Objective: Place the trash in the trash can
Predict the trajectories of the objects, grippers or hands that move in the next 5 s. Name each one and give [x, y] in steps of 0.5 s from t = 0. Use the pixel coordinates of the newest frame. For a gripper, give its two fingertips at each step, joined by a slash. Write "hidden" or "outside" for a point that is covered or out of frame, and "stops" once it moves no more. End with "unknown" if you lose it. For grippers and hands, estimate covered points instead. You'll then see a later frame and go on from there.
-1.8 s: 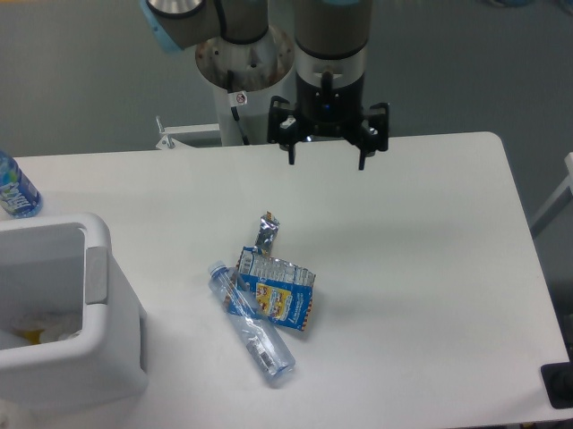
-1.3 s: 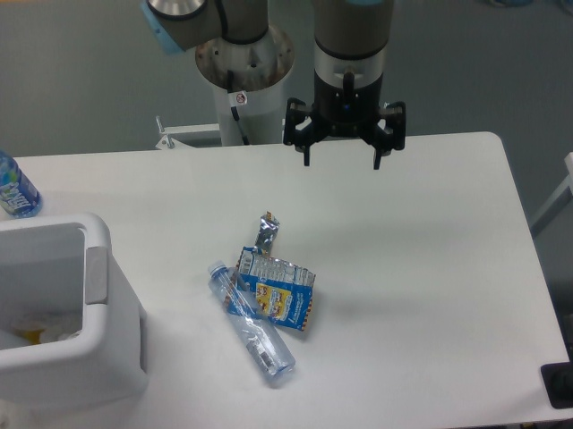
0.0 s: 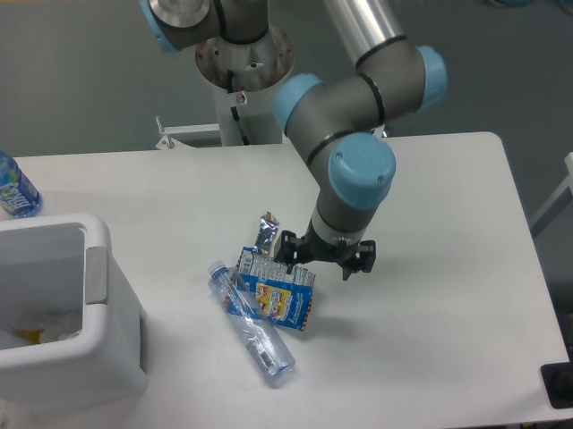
blue snack wrapper: [273, 283] [273, 283] [272, 284] [272, 284] [274, 286] [289, 296] [303, 306] [316, 328] [284, 320] [104, 269] [12, 257]
clear plastic bottle: [252, 324] [252, 324] [254, 325] [255, 325] [256, 327] [253, 333] [251, 340] stops
gripper: [341, 277]/[290, 271] [338, 289]/[289, 284] [327, 291]/[280, 285] [307, 289]/[298, 288] [305, 289]/[305, 289] [314, 286]/[314, 286] [323, 279]/[323, 279] [340, 290]/[340, 290] [309, 259]/[309, 259] [115, 210]/[115, 210] outside

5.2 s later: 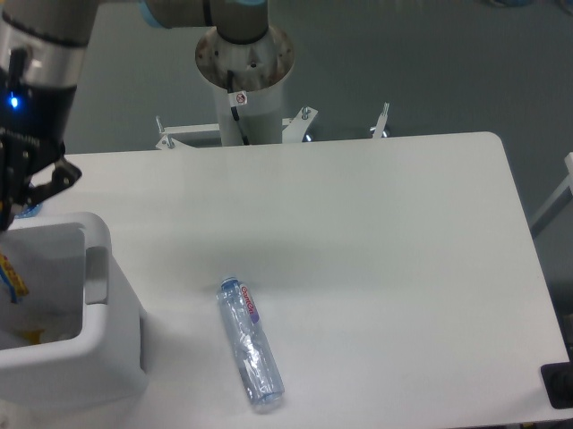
blue snack wrapper: [3, 266] [27, 290] [41, 327] [41, 333] stops
gripper: outside [53, 261]/outside [111, 265]/[32, 242] [186, 263]/[109, 251] [318, 312]/[257, 319] [340, 350]/[287, 361] [317, 374]/[265, 384] [299, 378]/[248, 387] [290, 383]/[239, 391] [290, 386]/[240, 394] [291, 387]/[246, 394]

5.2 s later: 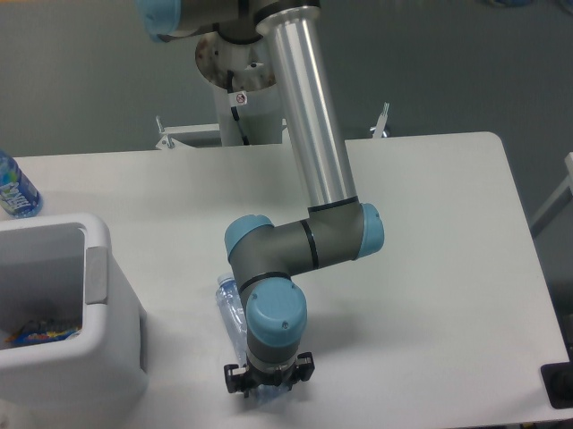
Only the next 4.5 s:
clear plastic bottle: [251, 342] [264, 337] [275, 338] [293, 335] [251, 323] [159, 306] [51, 291] [29, 268] [36, 293] [49, 313]
gripper: [287, 388]/[249, 394] [287, 387]/[255, 392] [289, 388]/[256, 394] [338, 395]/[297, 405] [319, 359]/[269, 372] [199, 345]/[135, 352] [65, 335]/outside outside [8, 358]/outside [161, 347]/[80, 360]

